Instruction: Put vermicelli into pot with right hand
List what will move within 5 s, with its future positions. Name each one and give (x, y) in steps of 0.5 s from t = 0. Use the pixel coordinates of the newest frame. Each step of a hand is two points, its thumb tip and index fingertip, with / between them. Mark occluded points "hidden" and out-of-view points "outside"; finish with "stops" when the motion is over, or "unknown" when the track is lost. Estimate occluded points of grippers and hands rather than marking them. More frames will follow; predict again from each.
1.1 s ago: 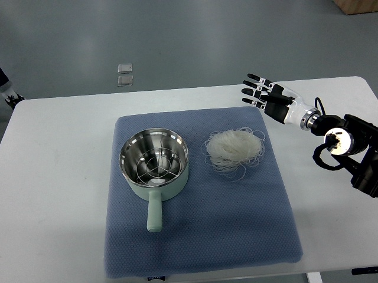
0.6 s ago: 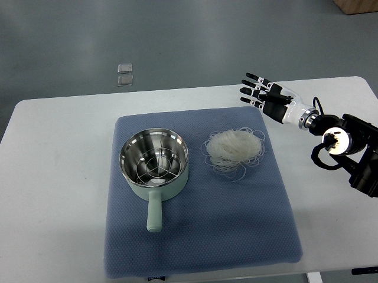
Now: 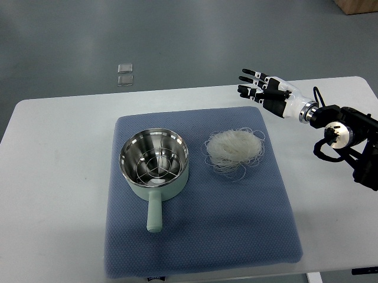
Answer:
white vermicelli bundle: (234, 150) (234, 150) (234, 150) (234, 150) (234, 150) (233, 150) (235, 137) (204, 116) (161, 110) (147, 143) (152, 158)
right robot hand: (249, 94)/(243, 70) (241, 103)/(240, 74) (234, 135)/(225, 100) (237, 148)/(221, 114) (237, 155)/(220, 125) (238, 162)/(219, 136) (238, 138)/(225, 118) (211, 114)/(194, 91) (171, 105)/(149, 79) (155, 135)/(129, 105) (162, 134)/(129, 91)

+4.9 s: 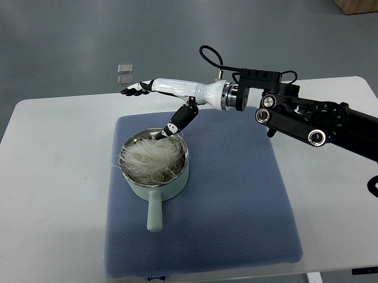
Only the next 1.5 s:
right robot hand: (156, 138)/(121, 93) (186, 120)/(159, 86) (217, 103)/(197, 80) (241, 88)/(228, 74)

